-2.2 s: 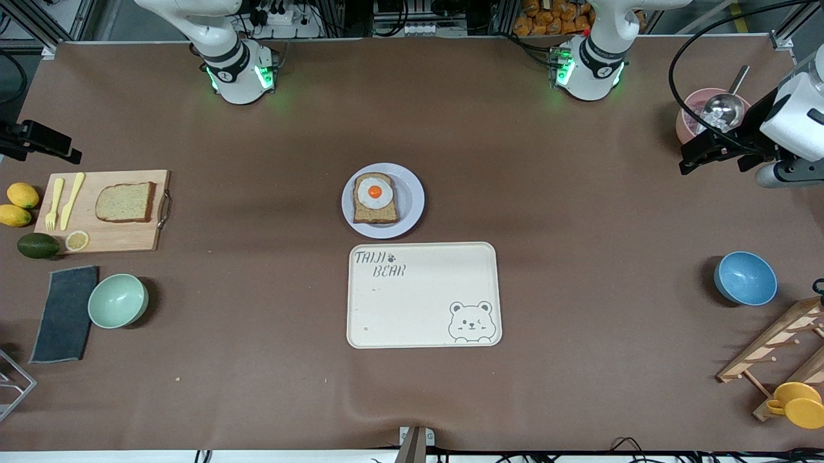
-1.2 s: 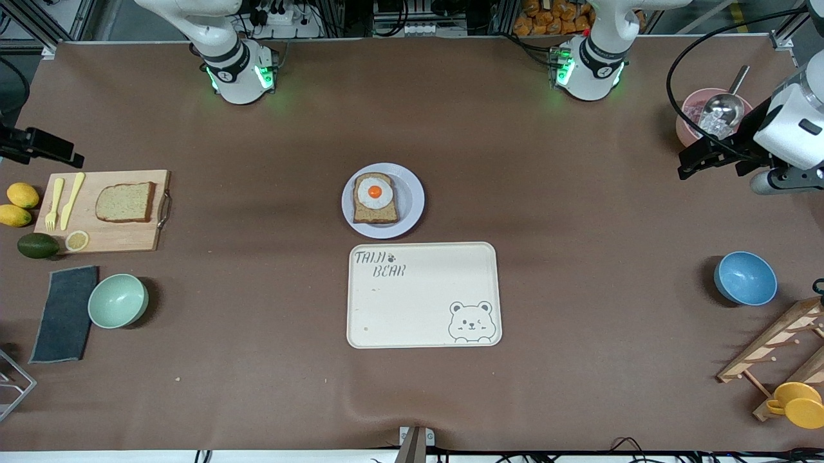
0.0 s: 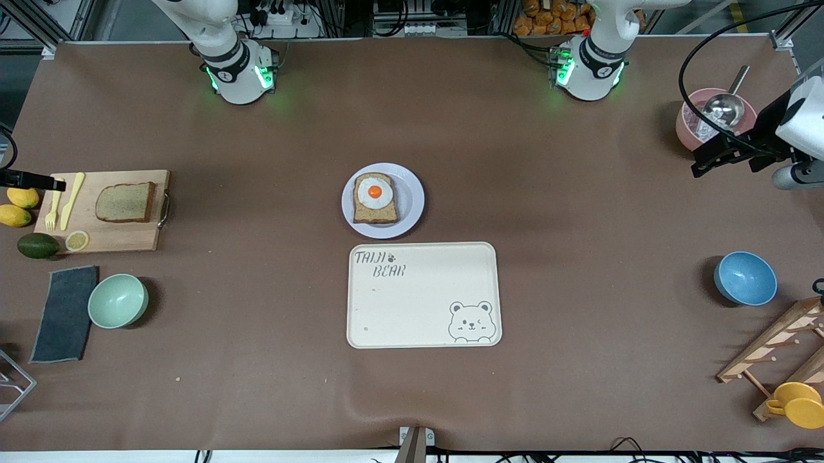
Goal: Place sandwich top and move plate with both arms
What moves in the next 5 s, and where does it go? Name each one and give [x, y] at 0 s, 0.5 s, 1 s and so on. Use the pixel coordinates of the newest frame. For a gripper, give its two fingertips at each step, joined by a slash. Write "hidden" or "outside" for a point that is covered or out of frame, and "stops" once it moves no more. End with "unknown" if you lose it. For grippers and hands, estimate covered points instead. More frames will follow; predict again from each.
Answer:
plain bread slice: [125, 202] [125, 202] [125, 202] [125, 202] [125, 202] [125, 202] [125, 202] [122, 204] [115, 208] [128, 212] [153, 217]
robot's left gripper: [696, 173]/[749, 168] [700, 173]/[753, 167] [699, 173]/[752, 167] [697, 173]/[749, 168] [694, 173]/[746, 168] [693, 174]/[745, 168] [688, 173]/[741, 168] [677, 173]/[730, 170] [683, 174]/[736, 170] stops
robot's right gripper: [27, 183]/[63, 187] [37, 194]/[69, 195] [57, 206]/[87, 204] [80, 200]/[107, 196] [88, 199]/[114, 194] [87, 199]/[113, 193] [98, 197]/[111, 195] [101, 198]/[103, 198] [93, 201]/[94, 200] [78, 198]/[80, 197] [83, 203]/[85, 202]

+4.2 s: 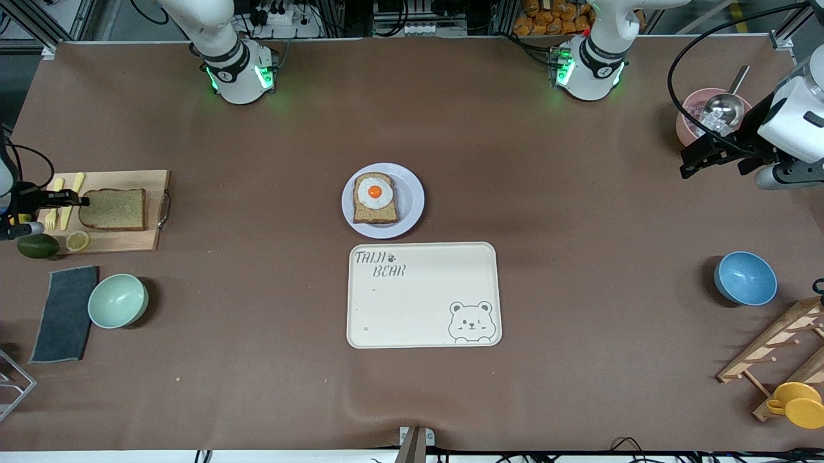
plain bread slice: [112, 210] [137, 214] [163, 218] [204, 220] [273, 218] [320, 199] [356, 190] [367, 198] stops
robot's right gripper: [84, 202]/[86, 201] [77, 196]/[79, 195] [107, 212]/[109, 211] [166, 223]/[168, 222] [239, 231]/[240, 229] [296, 212]/[296, 209] [340, 205]/[340, 203] [353, 214]/[352, 212] [357, 229]/[355, 206] [350, 243]/[348, 207] [282, 263]/[288, 225]

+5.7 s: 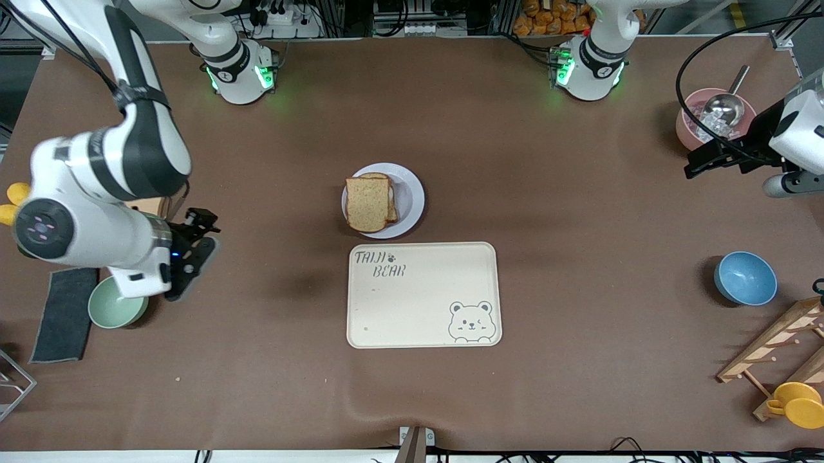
robot's left gripper: [688, 174]/[738, 169] [658, 182]/[700, 178] [584, 196]/[616, 193] [520, 191]/[548, 191] [496, 198]/[516, 203] [462, 196]/[475, 201] [443, 191]/[452, 198] [436, 188]/[444, 195] [427, 184]/[433, 190] [419, 187]/[425, 193] [415, 189]/[418, 192]
robot's right gripper: [188, 266]/[213, 230] [74, 232]/[121, 206] [26, 187]/[79, 179] [6, 151]/[57, 149] [13, 148]/[65, 148] [25, 147]/[77, 149] stops

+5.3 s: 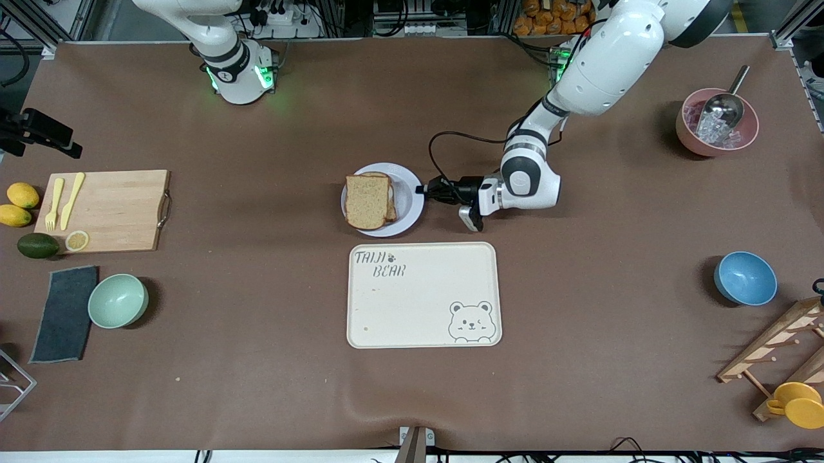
plain bread slice: [367, 202] [366, 201] [361, 201] [359, 207] [359, 214] [374, 233] [400, 267] [420, 290] [431, 303] stops
round white plate: [382, 199] [381, 199] [377, 199] [376, 205] [377, 211] [393, 230] [418, 259] [436, 280] [445, 293] stops
toast with fried egg: [373, 197] [372, 196] [368, 197] [367, 203] [367, 209] [382, 228] [408, 258] [426, 280] [435, 293] stops
robot's left gripper: [416, 190]/[417, 191] [416, 190]/[416, 191] [411, 189]/[411, 190] [409, 193]/[410, 194] [410, 195]/[411, 196] [425, 211]/[426, 211] [453, 236]/[454, 237] [472, 259]/[473, 259] [474, 268]/[474, 268] [468, 266]/[468, 267] [474, 265]/[475, 270]

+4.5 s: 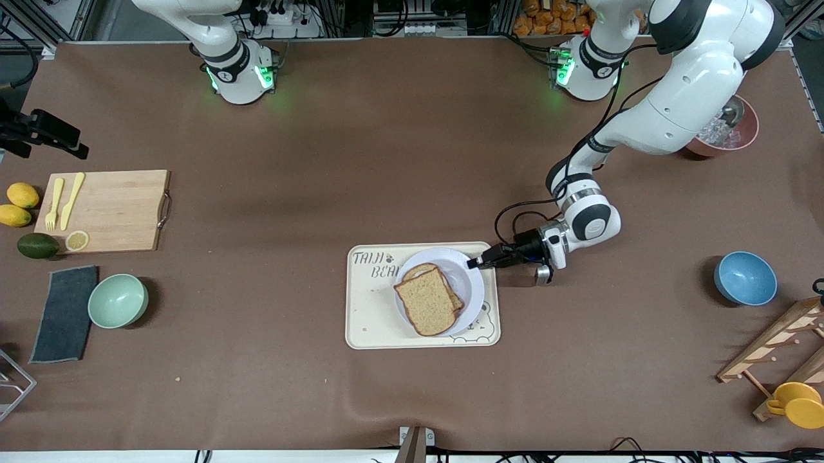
robot's left gripper: [468, 266]/[468, 267] [474, 265]/[475, 270] [501, 270]/[503, 274] [529, 266]/[538, 269] [557, 256]/[579, 262] [606, 246]/[641, 252] [650, 224]/[697, 231] [703, 186]/[758, 189] [704, 170]/[757, 169] [698, 161]/[750, 158] [698, 156]/[751, 152]

